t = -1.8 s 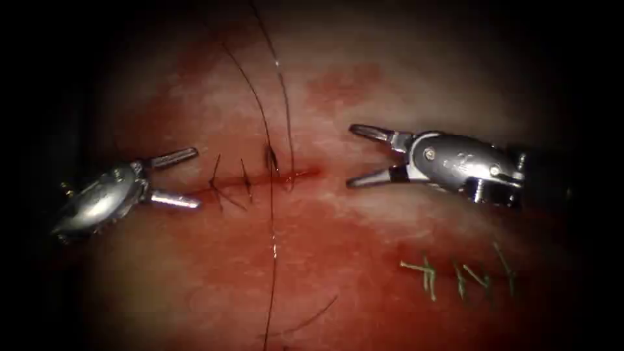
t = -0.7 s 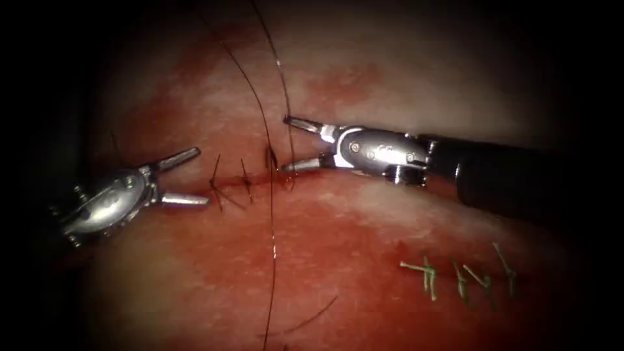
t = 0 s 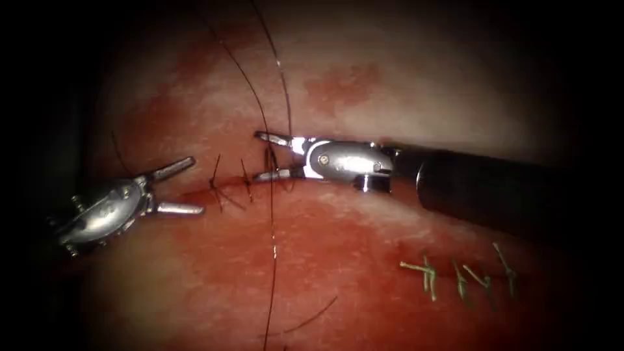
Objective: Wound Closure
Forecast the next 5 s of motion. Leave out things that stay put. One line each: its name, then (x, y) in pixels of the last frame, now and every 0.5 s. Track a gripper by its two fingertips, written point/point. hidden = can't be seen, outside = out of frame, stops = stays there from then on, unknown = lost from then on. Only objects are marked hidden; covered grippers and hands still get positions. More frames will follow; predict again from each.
black suture thread: (269, 141) (270, 141) (271, 141) (272, 141) (272, 141) (271, 141) (271, 141) (268, 140) (264, 139) (259, 138) (254, 137)
left gripper: (193, 161)/(203, 211) (197, 164)/(207, 214) (200, 167)/(211, 218) (204, 171)/(215, 221) (229, 180)/(237, 215) (254, 189)/(259, 210) (280, 198)/(282, 204) (275, 204)/(277, 210) (271, 210)/(272, 215) (269, 210)/(269, 215) (266, 209)/(267, 215)
right gripper: (255, 135)/(253, 178) (256, 134)/(254, 168) (257, 133)/(255, 157) (258, 132)/(256, 146) (257, 132)/(255, 147) (256, 132)/(254, 147) (255, 133)/(253, 147) (253, 135)/(251, 149) (250, 136)/(249, 151) (249, 134)/(247, 148) (248, 132)/(246, 144)

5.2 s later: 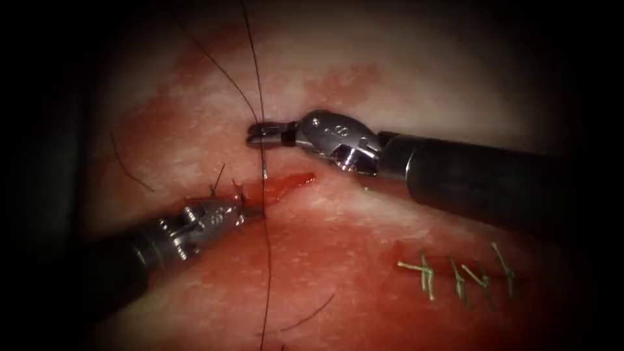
curved suture needle: (263, 156) (265, 158) (265, 160) (266, 162) (266, 164) (264, 168) (263, 175) (264, 183) (264, 192) (265, 206) (266, 186)
black suture thread: (254, 137) (254, 137) (254, 137) (255, 138) (254, 140) (251, 142) (250, 144) (251, 145) (251, 147) (244, 149) (228, 149)
left gripper: (265, 209)/(266, 214) (265, 209)/(266, 215) (265, 210)/(266, 216) (263, 214)/(264, 218) (260, 218)/(261, 222) (257, 220)/(258, 225) (257, 220)/(258, 225) (257, 218)/(258, 223) (257, 216)/(258, 221) (253, 211)/(255, 215) (257, 214)/(259, 219)
right gripper: (249, 130)/(247, 142) (250, 132)/(248, 144) (251, 134)/(249, 145) (251, 137)/(249, 147) (250, 141)/(248, 152) (248, 148)/(246, 158) (247, 157)/(246, 166) (248, 167)/(247, 175) (248, 178)/(248, 184) (251, 177)/(251, 183) (250, 146)/(258, 175)

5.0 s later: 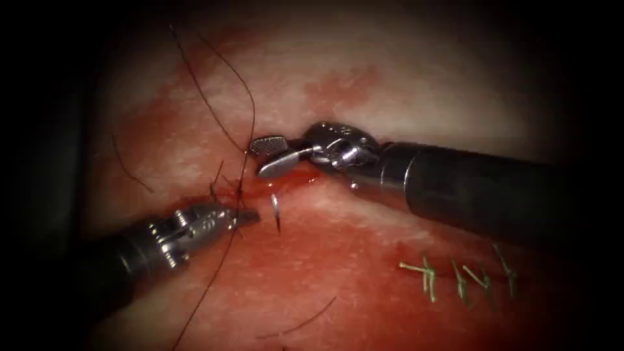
curved suture needle: (266, 186) (267, 179) (268, 176) (267, 175) (268, 175) (268, 173) (271, 181) (276, 198) (274, 189) (261, 93) (266, 142)
black suture thread: (228, 149) (229, 148) (232, 146) (236, 145) (235, 145) (235, 144) (253, 130) (274, 115) (274, 120) (267, 102) (241, 121)
left gripper: (257, 214)/(259, 219) (258, 206)/(260, 217) (268, 194)/(270, 221) (277, 191)/(278, 221) (283, 188)/(284, 218) (289, 192)/(289, 214) (297, 205)/(300, 216) (303, 215)/(306, 230) (295, 218)/(297, 235) (294, 130)/(297, 146) (296, 186)/(298, 200)
right gripper: (250, 146)/(258, 175) (253, 139)/(255, 174) (298, 109)/(300, 145) (306, 107)/(308, 145) (305, 112)/(307, 150) (306, 116)/(308, 152) (305, 119)/(307, 155) (303, 125)/(305, 161) (304, 133)/(306, 168) (312, 180)/(312, 217) (322, 196)/(323, 221)

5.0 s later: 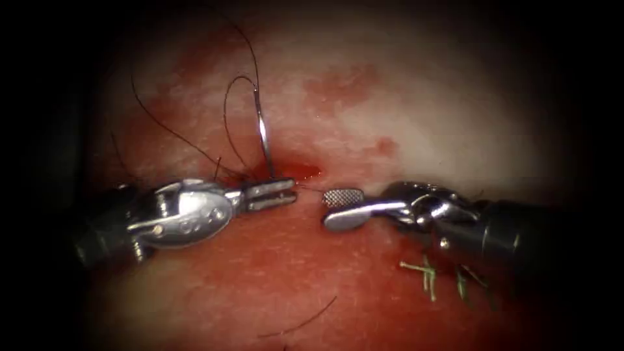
curved suture needle: (264, 139) (287, 179) (300, 198) (309, 201) (309, 202) (310, 198) (310, 200) (308, 212) (309, 204) (306, 196) (300, 180)
black suture thread: (241, 120) (245, 135) (248, 141) (247, 139) (246, 138) (244, 129) (245, 126) (247, 129) (252, 113) (256, 107) (256, 101)
left gripper: (294, 183)/(296, 197) (314, 225)/(316, 238) (324, 244)/(326, 257) (334, 246)/(335, 259) (331, 244)/(332, 269) (295, 232)/(296, 287) (280, 222)/(281, 230) (290, 198)/(291, 205) (282, 179)/(281, 185) (274, 179)/(273, 184) (271, 178)/(268, 183)
right gripper: (323, 198)/(324, 223) (314, 174)/(317, 191) (298, 167)/(302, 181) (284, 175)/(286, 188) (282, 177)/(282, 185) (283, 161)/(283, 171) (284, 157)/(284, 169) (283, 168)/(284, 180) (285, 162)/(286, 174) (282, 152)/(283, 165) (276, 137)/(277, 149)

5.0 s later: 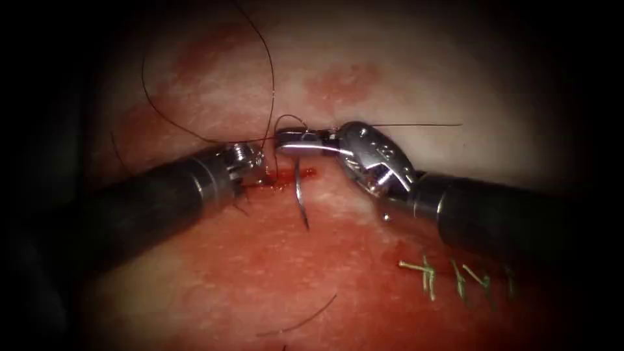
curved suture needle: (299, 179) (290, 159) (271, 152) (269, 154) (272, 157) (271, 158) (268, 158) (267, 159) (267, 157) (268, 157) (274, 163)
left gripper: (271, 178)/(268, 183) (267, 181)/(264, 186) (269, 189)/(264, 194) (261, 188)/(257, 193) (252, 184)/(248, 189) (256, 187)/(255, 198) (281, 213)/(283, 226) (291, 221)/(292, 232) (281, 227)/(281, 235) stops
right gripper: (276, 136)/(277, 148) (269, 118)/(269, 129) (253, 113)/(252, 124) (251, 116)/(250, 127) (253, 122)/(252, 132) (253, 122)/(251, 134) (249, 122)/(248, 134) (247, 124)/(246, 136) (246, 119)/(245, 130) (244, 119)/(243, 131) (247, 125)/(246, 137)

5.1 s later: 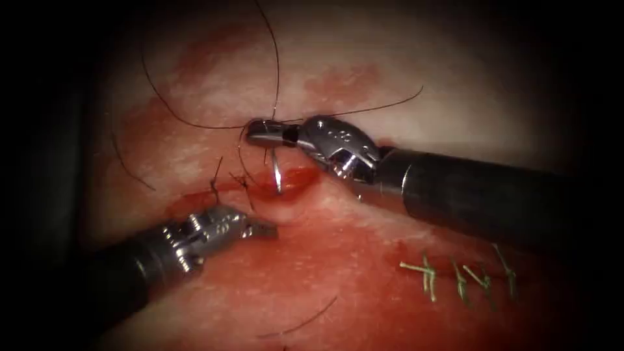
curved suture needle: (275, 164) (273, 162) (274, 165) (274, 174) (276, 195) (275, 186) (274, 179) (276, 183) (284, 199) (275, 203) (267, 207)
black suture thread: (250, 99) (250, 98) (249, 99) (248, 104) (244, 119) (243, 120) (253, 114) (264, 111) (288, 108) (281, 109) (273, 110)
left gripper: (277, 229)/(277, 237) (278, 227)/(278, 235) (280, 229)/(278, 236) (278, 233)/(276, 238) (275, 225)/(274, 232) (276, 224)/(280, 246) (280, 206)/(291, 243) (294, 198)/(304, 229) (307, 203)/(311, 217) (302, 216)/(306, 231) (297, 228)/(300, 244)
right gripper: (248, 127)/(247, 138) (247, 124)/(246, 136) (247, 129)/(246, 140) (246, 140)/(245, 150) (246, 170)/(246, 177) (262, 146)/(264, 165) (301, 115)/(302, 137) (304, 118)/(304, 139) (306, 121)/(306, 145) (304, 128)/(304, 158) (303, 136)/(303, 171)

